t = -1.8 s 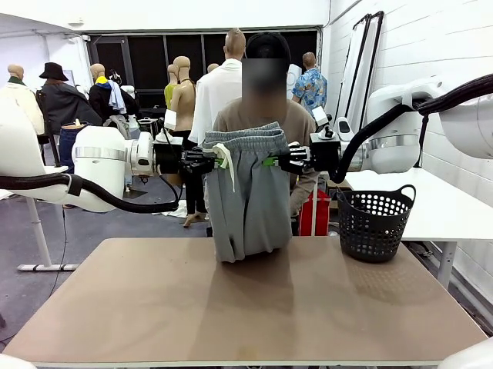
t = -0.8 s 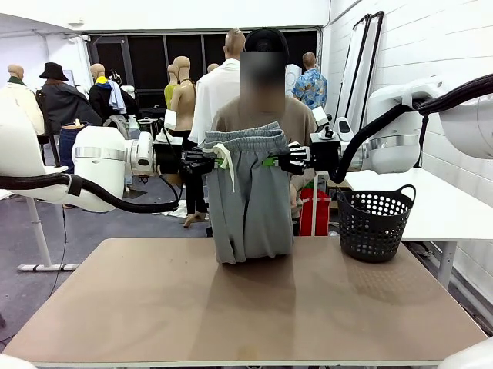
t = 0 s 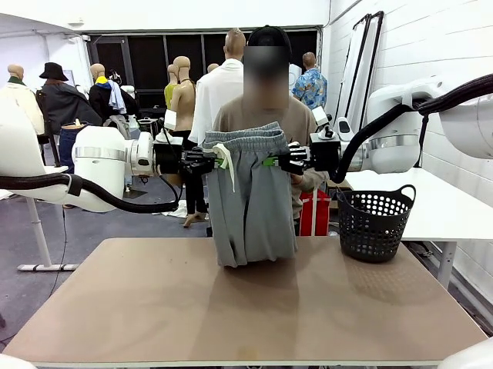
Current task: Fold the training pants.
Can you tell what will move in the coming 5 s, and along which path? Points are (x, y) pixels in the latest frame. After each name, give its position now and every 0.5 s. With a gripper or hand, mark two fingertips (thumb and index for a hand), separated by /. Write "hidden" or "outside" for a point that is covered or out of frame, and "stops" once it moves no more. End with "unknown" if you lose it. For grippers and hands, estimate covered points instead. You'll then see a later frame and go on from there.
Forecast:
grey training pants: (249, 194) (248, 191) (248, 192) (248, 194) (249, 198) (250, 199) (250, 198) (250, 200) (251, 206) (251, 211) (251, 212)
hand on the left: outside outside outside outside outside outside outside (210, 139)/(203, 138) (208, 131)/(195, 125) (213, 120)/(196, 116) (246, 119)/(233, 126)
hand on the right: (289, 174)/(285, 181) (289, 173)/(285, 180) outside outside outside outside (291, 174)/(287, 181) (287, 151)/(287, 156) (278, 127)/(280, 124) (271, 124)/(274, 126) (270, 127)/(274, 135)

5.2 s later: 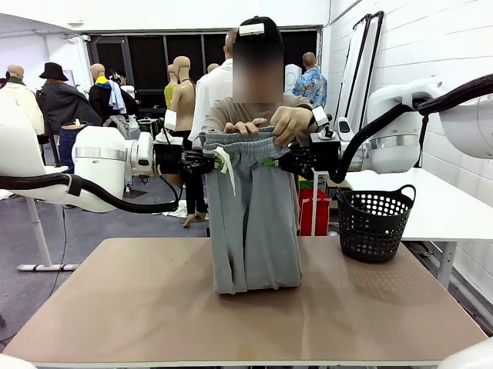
hand on the left: (265, 121)/(255, 132) (253, 135)/(258, 145) (251, 138)/(251, 150) (252, 136)/(253, 148) stops
hand on the right: (270, 128)/(274, 135) (270, 126)/(273, 134) (270, 125)/(274, 133) (273, 115)/(289, 103) (303, 201)/(307, 209) (314, 213)/(317, 219) (316, 220)/(318, 226) (314, 224)/(316, 230) (312, 230)/(316, 235) stops
robot's left gripper: (229, 163)/(229, 162) (229, 163)/(229, 163) (229, 163)/(229, 163) (229, 163)/(229, 162) (229, 163)/(229, 162) (229, 163)/(229, 162) (229, 163)/(229, 162) (229, 163)/(229, 162) (229, 164)/(229, 161) (224, 169)/(224, 159) (214, 173)/(212, 158)
robot's right gripper: (263, 160)/(263, 161) (264, 160)/(264, 160) (264, 160)/(264, 160) (264, 160)/(264, 160) (264, 160)/(264, 160) (264, 160)/(264, 160) (264, 160)/(264, 160) (264, 160)/(264, 160) (263, 159)/(264, 162) (267, 154)/(268, 163) (275, 150)/(275, 163)

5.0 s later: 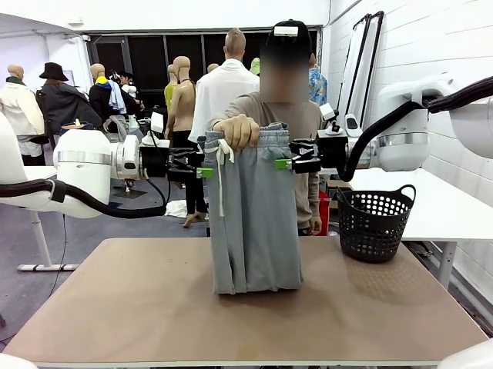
hand on the left: (253, 135)/(253, 146) (252, 136)/(252, 147) (255, 135)/(255, 146) (258, 135)/(257, 145) (259, 135)/(258, 146) (260, 136)/(259, 148) (260, 138)/(259, 150) (260, 139)/(259, 151) (259, 139)/(258, 151) (262, 139)/(261, 151) (264, 139)/(263, 151)
robot's left gripper: (214, 173)/(212, 158) (207, 172)/(205, 157) (205, 172)/(202, 156) (206, 172)/(203, 156) (208, 173)/(205, 156) (211, 171)/(207, 156) (213, 172)/(209, 157) (215, 170)/(211, 156) (217, 168)/(213, 154) (218, 167)/(215, 153) (222, 167)/(219, 154)
robot's right gripper: (275, 150)/(275, 163) (288, 150)/(286, 162) (296, 149)/(293, 162) (293, 148)/(291, 159) (293, 151)/(293, 159) (295, 152)/(296, 160) (295, 152)/(296, 161) (290, 160)/(292, 171) (291, 160)/(291, 172) (291, 155)/(289, 167) (285, 158)/(282, 171)

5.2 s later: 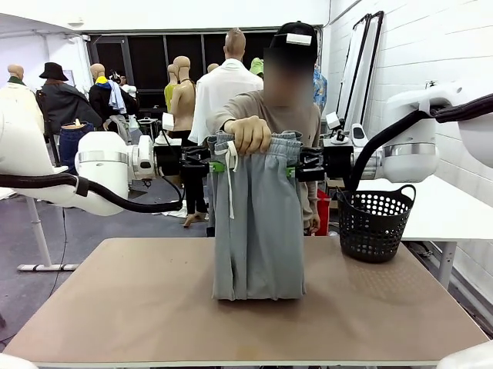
hand on the left: (264, 139)/(263, 151) (263, 139)/(262, 151) (266, 138)/(264, 151) (268, 135)/(265, 147) (267, 130)/(264, 142) (268, 127)/(266, 139) (266, 127)/(265, 139) (266, 128)/(264, 139) (267, 128)/(265, 139) (267, 130)/(266, 141) (268, 132)/(267, 143)
robot's left gripper: (225, 167)/(223, 154) (232, 168)/(230, 155) (239, 167)/(238, 154) (238, 167)/(237, 154) (229, 167)/(229, 154) (227, 169)/(230, 156) (228, 170)/(231, 157) (234, 169)/(237, 156) (238, 167)/(242, 155) (242, 167)/(245, 155) (249, 168)/(251, 156)
robot's right gripper: (281, 158)/(279, 171) (275, 157)/(274, 169) (272, 159)/(272, 171) (276, 158)/(276, 170) (285, 159)/(288, 169) (290, 155)/(295, 163) (290, 155)/(297, 162) (286, 156)/(293, 163) (281, 152)/(284, 161) (274, 155)/(277, 164) (269, 158)/(273, 166)

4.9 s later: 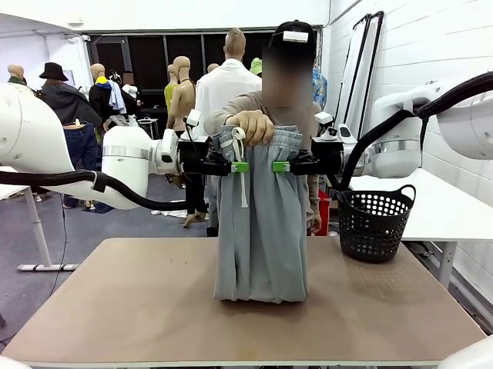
hand on the left: (268, 131)/(267, 143) (269, 132)/(267, 144) (270, 132)/(267, 144) (270, 132)/(268, 144) (269, 133)/(268, 144) (267, 132)/(268, 141) (265, 128)/(271, 128) outside outside outside outside
robot's left gripper: (247, 168)/(250, 156) (254, 165)/(253, 158) (254, 160)/(254, 158) (254, 162)/(254, 161) stops

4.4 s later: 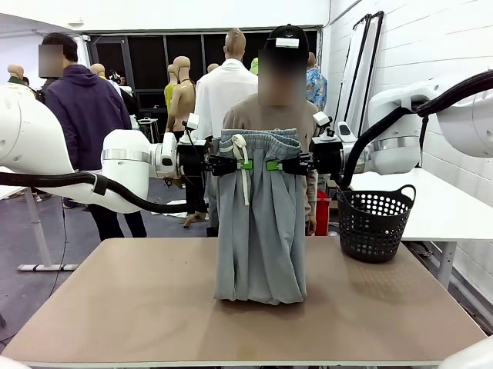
grey training pants: (259, 216) (259, 216) (259, 216) (259, 216) (259, 216) (258, 217) (258, 218) (257, 214) (255, 210) (254, 204) (253, 189)
black perforated basket: (374, 224) (374, 224) (374, 224) (374, 224) (374, 224) (374, 224) (374, 224) (375, 208) (376, 192) (378, 178) (386, 174)
hand on the left: outside outside outside outside outside outside outside outside outside (357, 171)/(365, 178) (370, 162)/(381, 173)
hand on the right: (307, 228)/(310, 235) (308, 228)/(311, 235) (310, 228)/(312, 235) (308, 230)/(310, 237) (321, 218)/(327, 223) (338, 202)/(348, 207) (354, 187)/(370, 190) outside outside outside outside
robot's left gripper: (252, 164)/(252, 163) (252, 164)/(252, 163) (252, 164)/(252, 163) (252, 164)/(252, 163) (252, 164)/(252, 163) (252, 164)/(252, 163) (251, 164)/(251, 163) (248, 154)/(248, 153) (248, 154)/(248, 153) (247, 154)/(247, 153) (248, 143)/(247, 142)
robot's right gripper: (267, 164)/(267, 165) (267, 164)/(267, 165) (267, 164)/(267, 165) (267, 164)/(267, 165) (267, 164)/(267, 165) (267, 164)/(267, 165) (266, 164)/(266, 165) (262, 155)/(262, 156) (262, 155)/(262, 157) (260, 155)/(261, 156) (259, 144)/(259, 145)

